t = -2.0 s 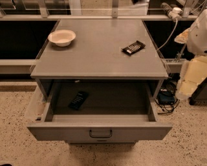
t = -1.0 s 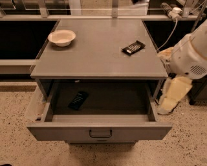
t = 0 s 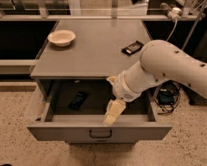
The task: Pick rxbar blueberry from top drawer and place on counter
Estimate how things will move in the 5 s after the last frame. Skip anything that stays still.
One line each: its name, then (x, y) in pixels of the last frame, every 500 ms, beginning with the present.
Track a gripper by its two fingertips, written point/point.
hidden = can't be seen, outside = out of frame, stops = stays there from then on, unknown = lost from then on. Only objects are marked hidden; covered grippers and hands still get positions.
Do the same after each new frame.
robot gripper with yellow fingers: (106, 124)/(107, 79) (99, 127)/(102, 83) (92, 129)/(96, 87) (88, 124)/(93, 86) (83, 119)/(93, 84) (81, 122)/(95, 85) (81, 123)/(96, 86) (80, 118)/(98, 85) (78, 114)/(99, 85) (77, 113)/(99, 86) (73, 115)/(99, 88)

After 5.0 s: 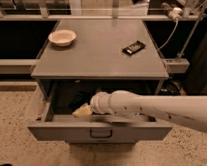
dark blue rxbar blueberry: (78, 100) (78, 100) (78, 100) (78, 100) (78, 100) (78, 100) (78, 100) (78, 100) (78, 101) (76, 103) (75, 107)
robot gripper with yellow fingers: (73, 115)/(99, 88) (78, 115)/(104, 88) (75, 115)/(100, 89) (67, 115)/(92, 90) (64, 114)/(90, 90) (66, 114)/(91, 90) (64, 112)/(88, 90) (62, 112)/(83, 91) (63, 108)/(80, 92) (66, 104)/(76, 95) (68, 102)/(71, 98)

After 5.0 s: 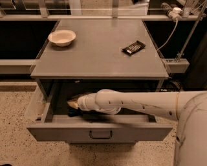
dark blue rxbar blueberry: (75, 107) (75, 107) (79, 108) (87, 106) (96, 105) (100, 102) (100, 101) (101, 94) (101, 82) (96, 68) (96, 64)
robot gripper with yellow fingers: (68, 102)/(71, 98) (68, 102)/(71, 98) (72, 100)/(75, 97) (81, 98)/(83, 96) (91, 96)/(93, 94) (95, 92)/(97, 89) (95, 90)/(97, 88) (93, 84)/(95, 82) (91, 70)/(93, 68) (85, 57)/(87, 54) (86, 52)/(88, 50)

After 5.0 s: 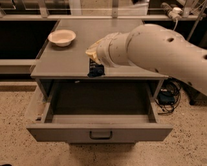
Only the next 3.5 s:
dark blue rxbar blueberry: (96, 64) (98, 56) (100, 54) (101, 53) (102, 54) (102, 55) stops
robot gripper with yellow fingers: (86, 52)/(88, 50) (89, 46)/(91, 44) (92, 45)/(93, 43) (94, 44)/(96, 42) (95, 45)/(97, 43) (95, 46)/(97, 43) (94, 47)/(99, 42) (89, 53)/(105, 38)

